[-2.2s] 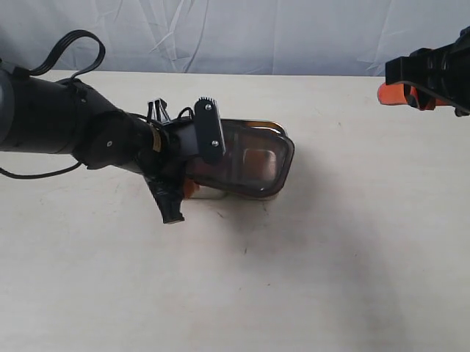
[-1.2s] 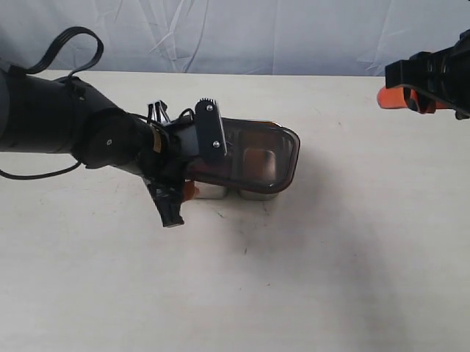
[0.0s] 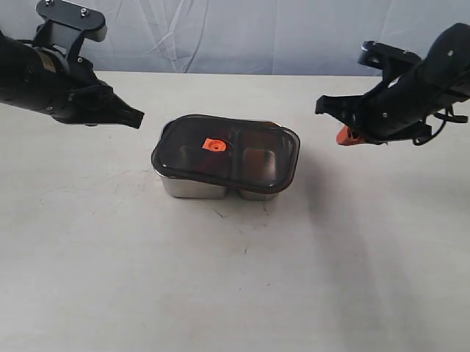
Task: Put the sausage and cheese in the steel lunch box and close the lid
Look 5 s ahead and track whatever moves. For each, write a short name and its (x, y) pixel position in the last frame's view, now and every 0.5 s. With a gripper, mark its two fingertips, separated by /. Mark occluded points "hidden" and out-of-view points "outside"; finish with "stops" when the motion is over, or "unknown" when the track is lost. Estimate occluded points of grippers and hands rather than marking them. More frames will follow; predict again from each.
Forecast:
dark translucent lid with orange valve: (226, 153) (226, 153) (225, 153) (224, 150) stops
robot's left gripper: (118, 110)/(119, 110) (102, 97)/(103, 97) (102, 97)/(103, 97) (102, 97)/(103, 97) (101, 103)/(102, 103) (101, 104)/(102, 105) (104, 105)/(104, 105) (147, 113)/(147, 113) (166, 136)/(166, 136) (171, 156)/(172, 156) (172, 157)/(172, 157)
robot's right gripper: (340, 139)/(340, 139) (314, 151)/(314, 151) (299, 180)/(299, 180) (297, 170)/(297, 170) (295, 158)/(295, 158) (293, 151)/(294, 151) (315, 142)/(316, 142) (285, 115)/(286, 115) (273, 125)/(274, 125) (264, 127)/(265, 127) (264, 134)/(264, 134)

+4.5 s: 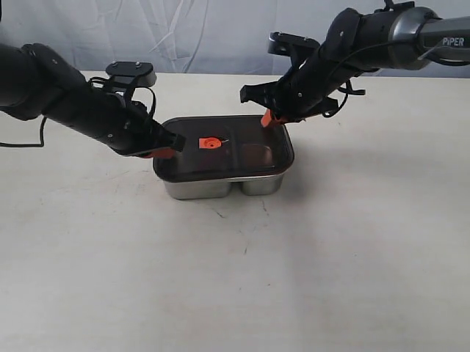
robot's left gripper: (171, 156)/(172, 156) (172, 157)/(172, 157) (173, 156)/(173, 156) outside outside outside stops
robot's right gripper: (264, 127)/(265, 127) (264, 134)/(264, 134) (269, 120)/(269, 120) (376, 44)/(376, 44) outside outside outside outside outside outside outside

